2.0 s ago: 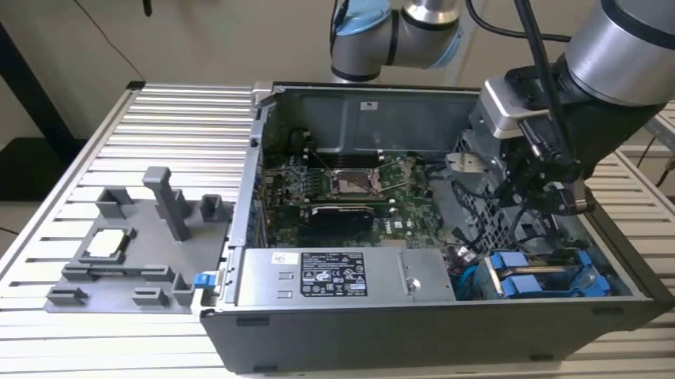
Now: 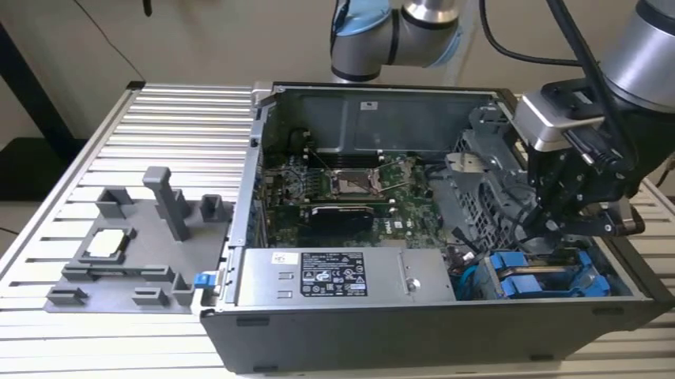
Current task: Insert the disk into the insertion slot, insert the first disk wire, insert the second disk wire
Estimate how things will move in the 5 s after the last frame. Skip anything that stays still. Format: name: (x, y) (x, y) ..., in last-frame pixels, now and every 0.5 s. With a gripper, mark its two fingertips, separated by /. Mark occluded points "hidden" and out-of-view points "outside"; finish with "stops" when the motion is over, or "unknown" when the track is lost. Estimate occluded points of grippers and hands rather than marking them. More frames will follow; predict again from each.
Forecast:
gripper: (537, 225)/(540, 229) (547, 236)/(550, 240) (547, 237)/(550, 242) (548, 238)/(551, 242) (550, 242)/(553, 247) (550, 244)/(552, 249) (549, 244)/(552, 249) (550, 245)/(553, 250) (548, 249)/(550, 254) stops

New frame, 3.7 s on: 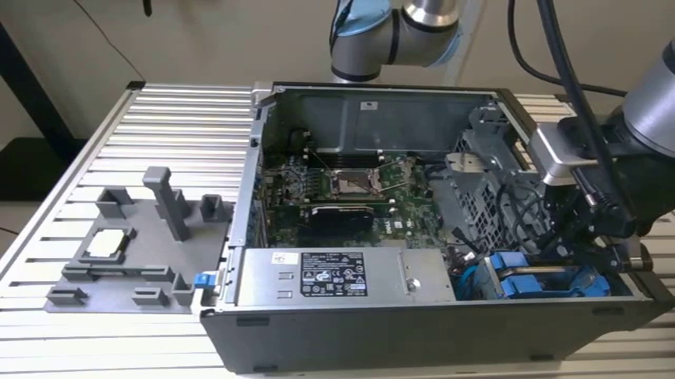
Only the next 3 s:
gripper: (550, 246)/(552, 251) (548, 250)/(550, 255) (547, 250)/(550, 256) (546, 247)/(551, 259) (551, 241)/(557, 253) (560, 230)/(566, 241) (562, 227)/(568, 239)

